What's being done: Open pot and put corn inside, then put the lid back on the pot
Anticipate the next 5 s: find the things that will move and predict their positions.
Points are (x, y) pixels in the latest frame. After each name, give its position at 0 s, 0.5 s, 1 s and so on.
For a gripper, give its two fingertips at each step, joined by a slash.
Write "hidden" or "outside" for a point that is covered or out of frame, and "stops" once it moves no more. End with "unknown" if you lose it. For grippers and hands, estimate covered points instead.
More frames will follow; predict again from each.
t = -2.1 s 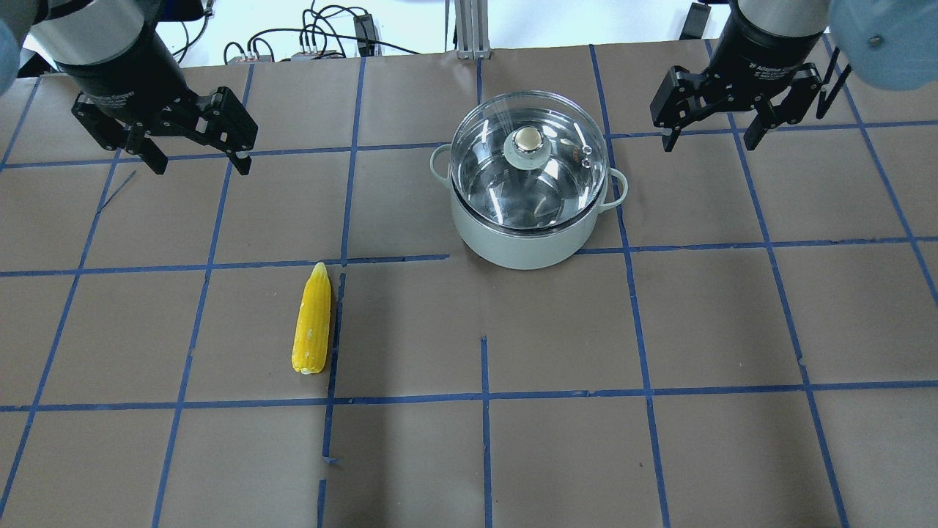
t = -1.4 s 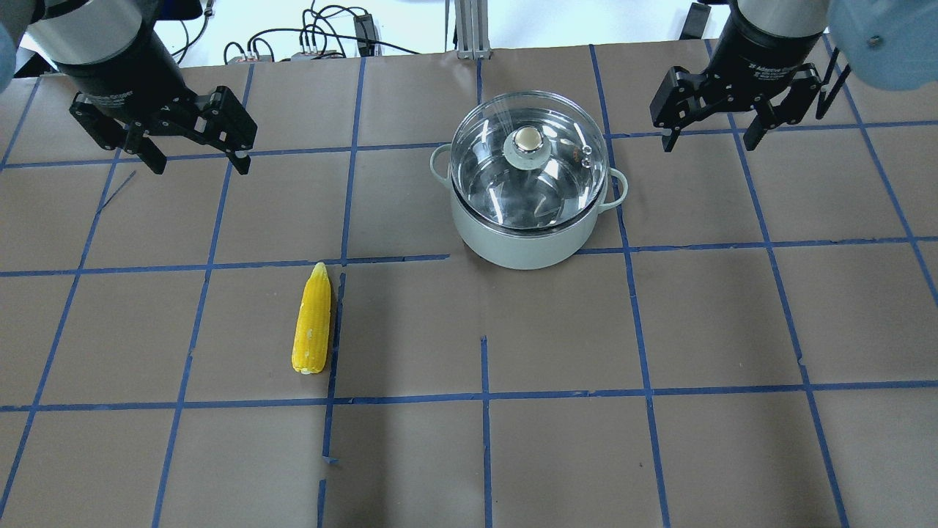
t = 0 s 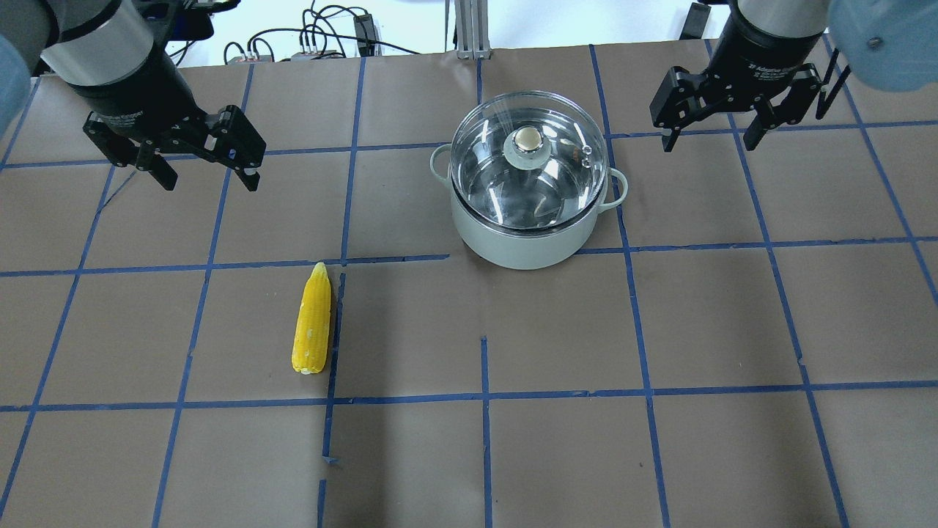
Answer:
robot's right gripper: (668, 148)/(743, 147) (620, 129)/(691, 129) (532, 118)/(597, 115) (492, 130)/(551, 127) (492, 138)/(551, 134) (497, 146)/(556, 142) (499, 146)/(556, 143) (501, 146)/(558, 143) (500, 146)/(554, 143) (511, 145)/(546, 143) (515, 141)/(546, 139)

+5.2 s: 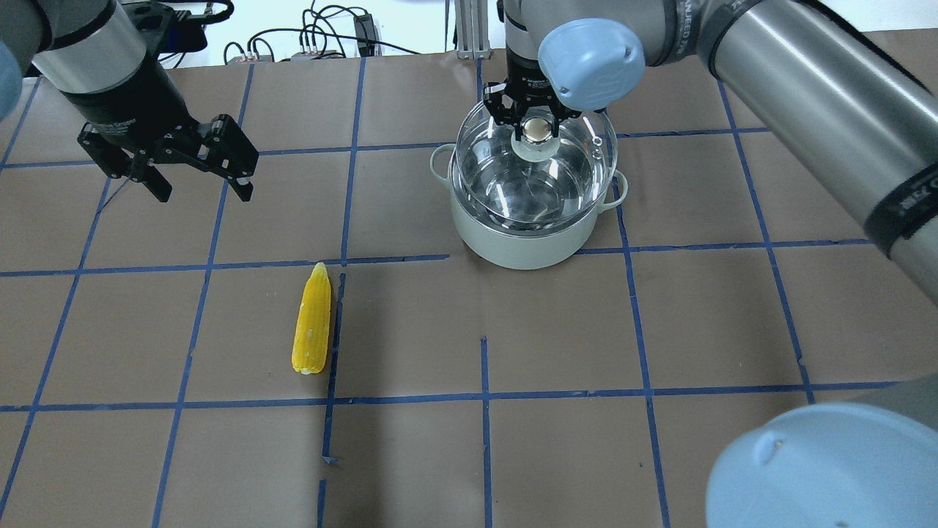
glass pot lid: (536, 160) (611, 133) (689, 140) (766, 146) (753, 165) (739, 184) (727, 201) (720, 205) (707, 205) stops
yellow corn cob: (312, 320) (312, 320) (312, 320) (312, 320) (318, 295) (325, 269) (348, 230) (432, 163) (484, 156) (504, 168) (511, 179)
robot's left gripper: (171, 197)/(246, 196) (219, 246)/(283, 245) (259, 296)/(314, 295) (279, 324)/(331, 323) (290, 324)/(329, 324) (300, 307)/(321, 306) (338, 236)/(353, 235) (425, 159)/(441, 157) (482, 157)/(498, 155) (493, 165)/(508, 163) (491, 174)/(528, 169)
robot's right gripper: (522, 136)/(554, 134) (603, 102)/(640, 102) (717, 95)/(758, 95) (757, 116)/(798, 116) (752, 142)/(793, 141) (724, 153)/(765, 151) (715, 176)/(756, 174) (713, 179)/(753, 177) (690, 180)/(731, 177) stops

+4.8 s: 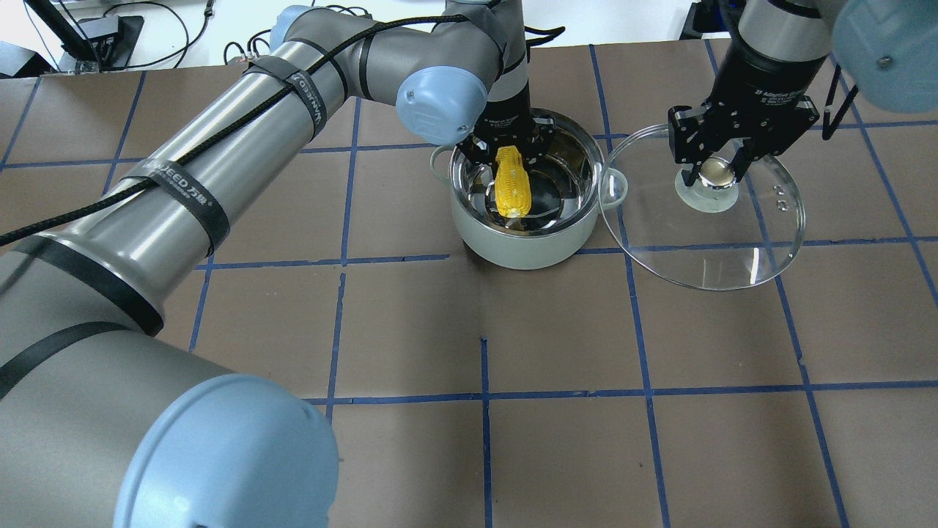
glass pot lid: (702, 207) (702, 207) (662, 195) (618, 181) (569, 166) (545, 169) (538, 173) (534, 172) stops
robot's left gripper: (497, 172)/(518, 170) (471, 164)/(526, 156) (377, 130)/(439, 124) (230, 151)/(301, 148) (153, 180)/(231, 178) (163, 170)/(241, 168) (159, 167)/(238, 164) (157, 167)/(236, 164) (160, 172)/(239, 169) stops
robot's right gripper: (688, 182)/(729, 179) (688, 181)/(729, 178) (662, 174)/(702, 170) (604, 163)/(640, 158) (551, 145)/(585, 139) (533, 151)/(566, 146) (525, 157)/(557, 152) (522, 156)/(554, 151) (518, 157)/(549, 151) stops

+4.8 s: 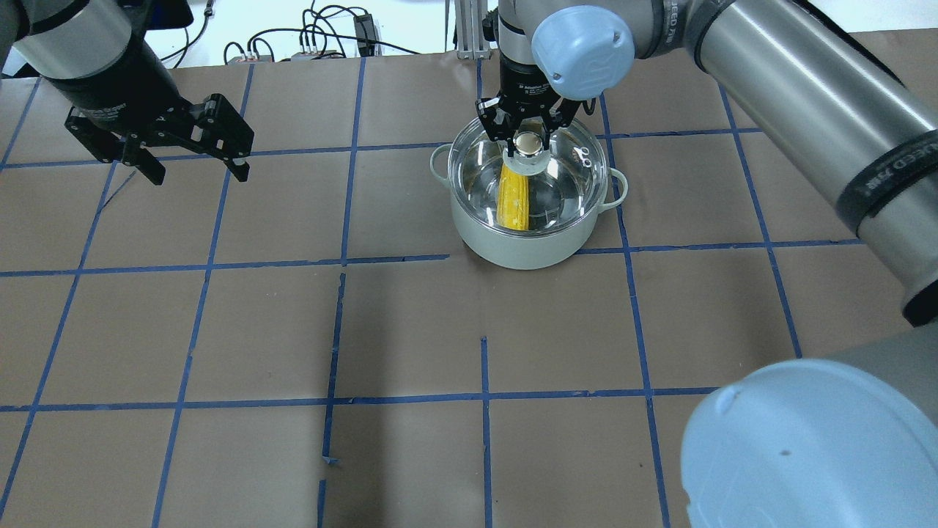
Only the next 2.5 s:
robot's right gripper: (512, 154)/(543, 148) (514, 154)/(545, 148) (513, 150)/(547, 143) (510, 134)/(559, 125) (581, 85)/(647, 78) (649, 107)/(722, 104)

